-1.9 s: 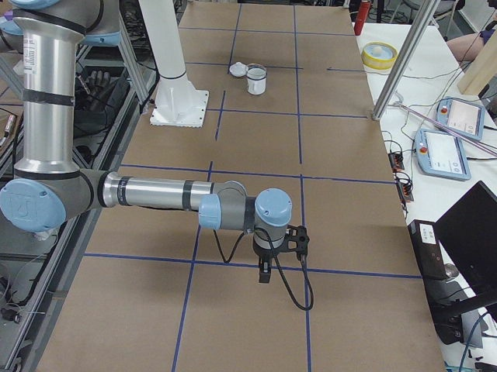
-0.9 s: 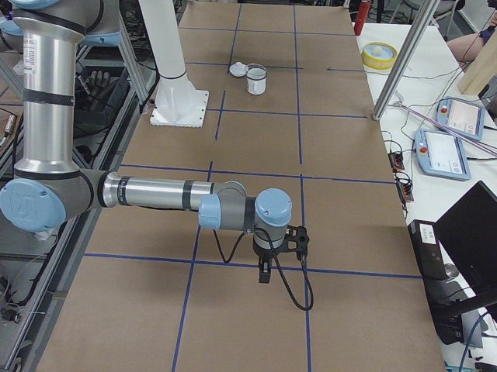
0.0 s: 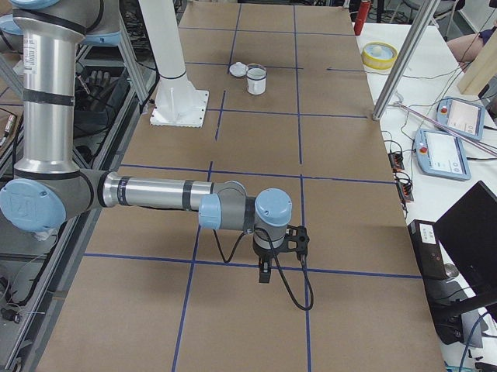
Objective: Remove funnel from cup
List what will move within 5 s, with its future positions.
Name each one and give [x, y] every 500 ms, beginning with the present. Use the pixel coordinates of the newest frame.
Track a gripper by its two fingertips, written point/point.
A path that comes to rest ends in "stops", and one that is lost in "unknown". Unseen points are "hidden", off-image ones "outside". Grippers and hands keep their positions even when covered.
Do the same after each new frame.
clear glass funnel: [256, 72] [256, 72] [256, 72] [256, 72] [256, 72] [256, 72] [256, 72] [256, 72] [256, 72] [261, 67] [268, 59]
robot's left gripper: outside/[277, 1] [282, 7]/[285, 12] [280, 35]/[287, 41] [266, 56]/[275, 64] [255, 67]/[262, 76] [253, 72]/[260, 80] [255, 75]/[259, 81] [256, 77]/[260, 82] [257, 79]/[259, 82] [258, 74]/[259, 74] [267, 60]/[267, 60]

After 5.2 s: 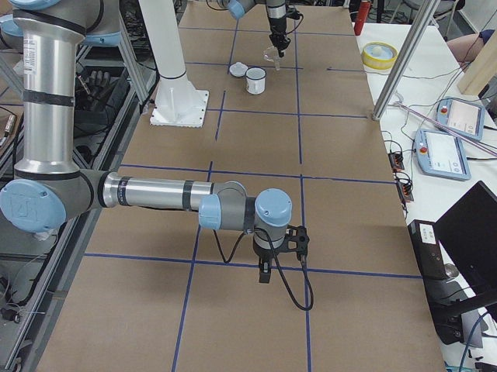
clear glass funnel: [272, 56] [298, 61] [316, 66] [313, 72] [312, 75] stops
robot's left gripper: [280, 59]/[280, 59] [311, 60]/[312, 60] [322, 59]/[323, 58] [317, 62]/[317, 62] [311, 71]/[311, 71] [313, 72]/[313, 72] [315, 74]/[315, 74] [313, 75]/[318, 72] [299, 68]/[308, 68] [277, 51]/[285, 56] [247, 54]/[257, 60]

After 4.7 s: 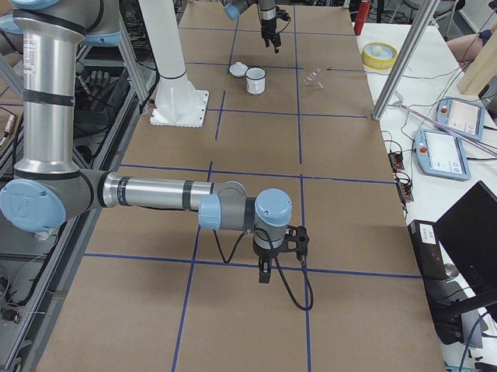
white lid with knob: [238, 70] [238, 70] [238, 70] [238, 70] [239, 69] [243, 67] [248, 66] [253, 65] [256, 65] [256, 68] [256, 70]
robot's left gripper: [266, 50]/[275, 56] [241, 56]/[251, 62] [231, 63]/[241, 69] [231, 66]/[240, 70] [235, 66]/[240, 69] [237, 62]/[242, 64] [246, 53]/[250, 54] [251, 59]/[256, 61] [252, 64]/[257, 66] stops

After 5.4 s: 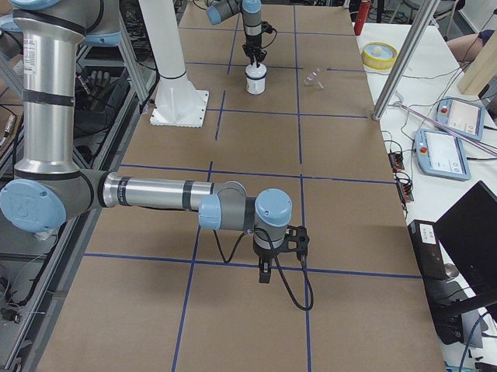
robot's left gripper: [252, 67]/[256, 69] [252, 68]/[257, 70] [252, 68]/[257, 70] [251, 68]/[257, 70] [247, 64]/[259, 70] [252, 55]/[263, 62] [272, 27]/[277, 35] outside outside outside outside

